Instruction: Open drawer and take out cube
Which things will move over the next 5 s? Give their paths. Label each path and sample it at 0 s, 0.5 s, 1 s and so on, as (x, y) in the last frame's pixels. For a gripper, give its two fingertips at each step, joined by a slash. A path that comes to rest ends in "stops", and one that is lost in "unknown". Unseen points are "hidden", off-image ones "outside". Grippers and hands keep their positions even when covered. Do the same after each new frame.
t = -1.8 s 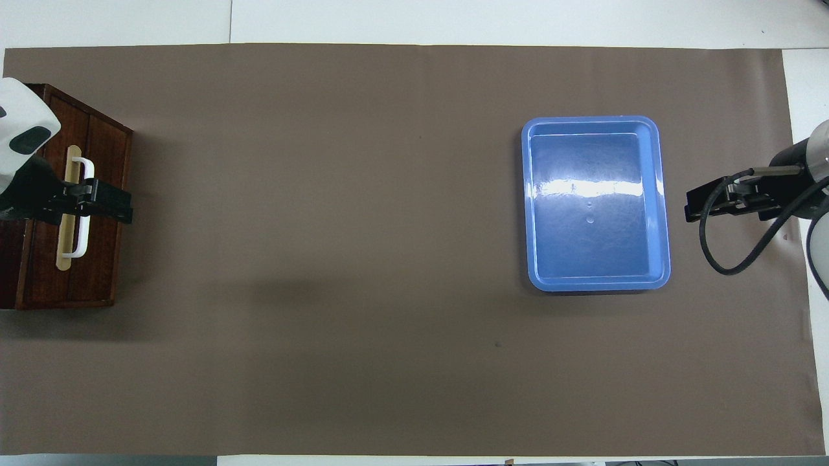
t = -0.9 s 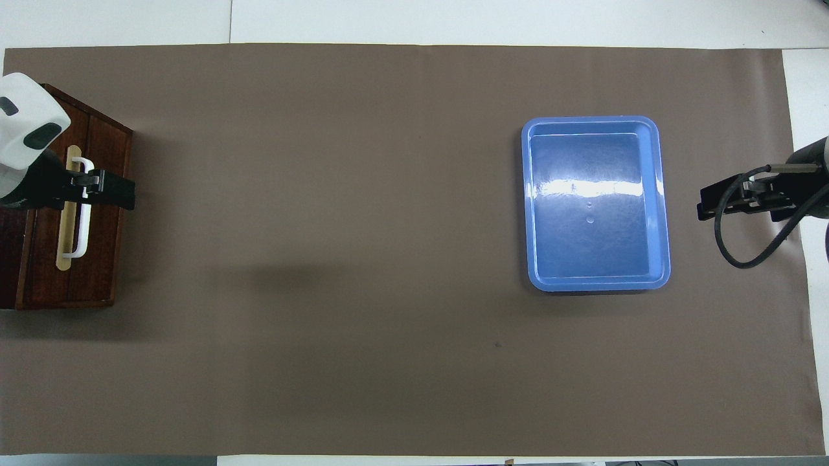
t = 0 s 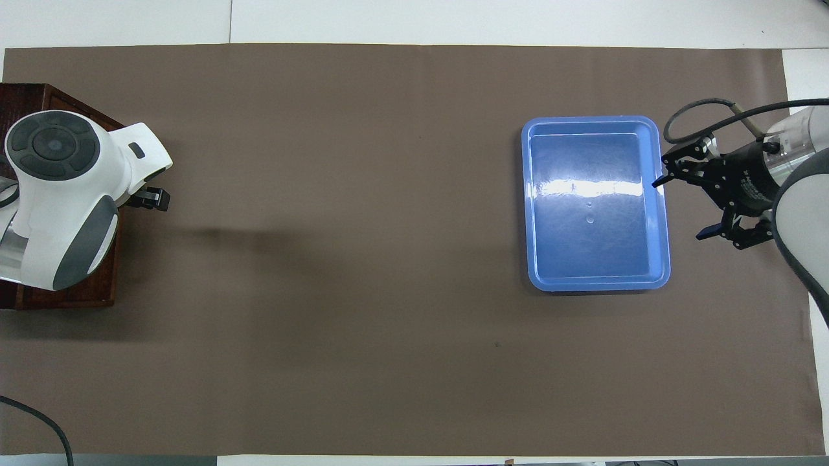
wooden drawer with white handle: (67, 202) (67, 202) (67, 202) (75, 200) (94, 199) (114, 197) stops
robot's left gripper: (148, 202)/(87, 190) (138, 207)/(78, 196) (142, 206)/(82, 196) (178, 195)/(121, 194) (238, 191)/(184, 192) (259, 191)/(207, 196) (258, 172)/(201, 184) (163, 139)/(120, 182) (99, 137)/(90, 193) (124, 175)/(127, 226) (135, 192)/(138, 225)
robot's right gripper: (700, 232)/(658, 184) (642, 218)/(621, 162) (589, 196)/(576, 141) (526, 195)/(516, 145) (490, 194)/(484, 144) (471, 199)/(465, 149) stops

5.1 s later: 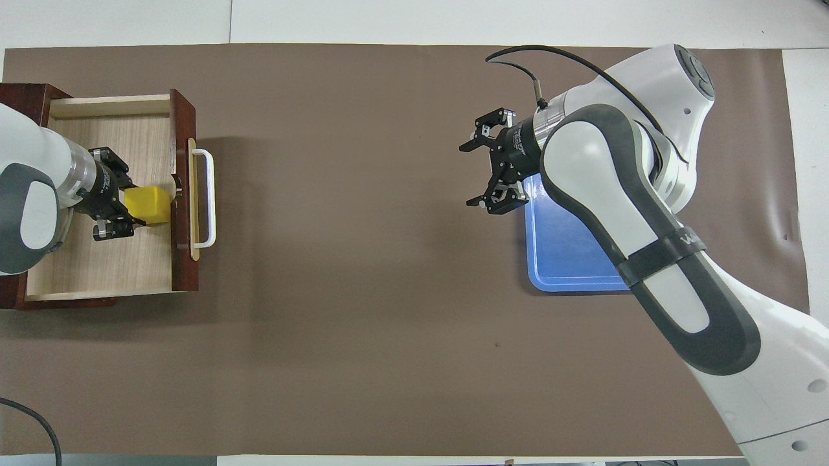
yellow cube: (148, 205) (140, 169) (240, 161) (309, 182) (363, 201) (363, 201) (363, 201) (362, 200) (359, 197) stops
robot's left gripper: (135, 193)/(138, 222) (126, 158)/(129, 190) (217, 149)/(224, 181) (310, 176)/(321, 207) (341, 189)/(352, 220) (341, 189)/(352, 220) (341, 189)/(352, 220) (341, 189)/(352, 219) (337, 186)/(348, 217) stops
robot's right gripper: (470, 201)/(463, 151) (470, 201)/(463, 151) (470, 202)/(463, 152) (470, 204)/(462, 154) (448, 216)/(437, 167) (440, 219)/(425, 170) (423, 215)/(409, 163) (395, 215)/(381, 165) (376, 210)/(363, 160) (371, 212)/(358, 164) (367, 209)/(358, 179)

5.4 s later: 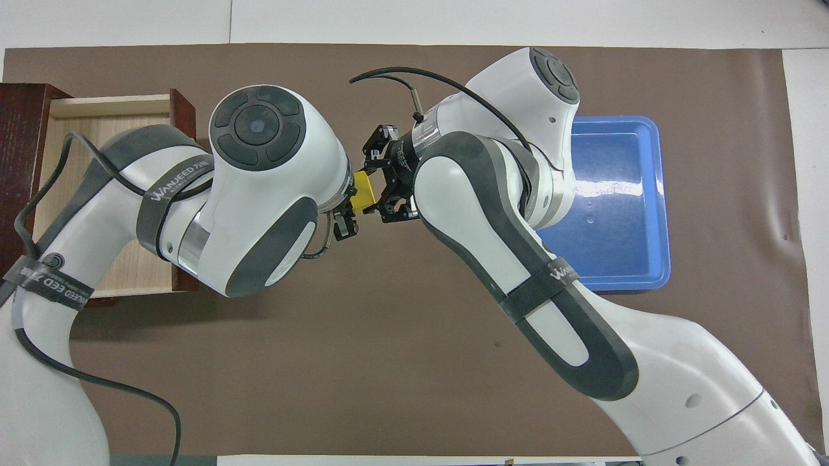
wooden drawer with white handle: (114, 197) (114, 197) (114, 197) (112, 196) (102, 195) (84, 196) (69, 200) stops
yellow cube: (358, 193) (415, 162) (514, 147) (589, 173) (604, 198) (598, 203) stops
robot's left gripper: (335, 182)/(346, 213) (312, 170)/(328, 223) (235, 168)/(244, 219) (186, 167)/(186, 218) (170, 168)/(165, 219) (107, 162)/(101, 215) (56, 166)/(46, 219) (57, 166)/(45, 219) (86, 153)/(58, 207) (113, 189)/(56, 226) (128, 216)/(62, 232)
robot's right gripper: (367, 208)/(359, 178) (411, 177)/(405, 146) (526, 154)/(520, 125) (598, 194)/(594, 166) (605, 215)/(603, 189) (596, 220)/(593, 195) (603, 225)/(597, 180) (650, 212)/(632, 160) (663, 221)/(632, 168) (695, 229)/(642, 198) (719, 216)/(656, 218)

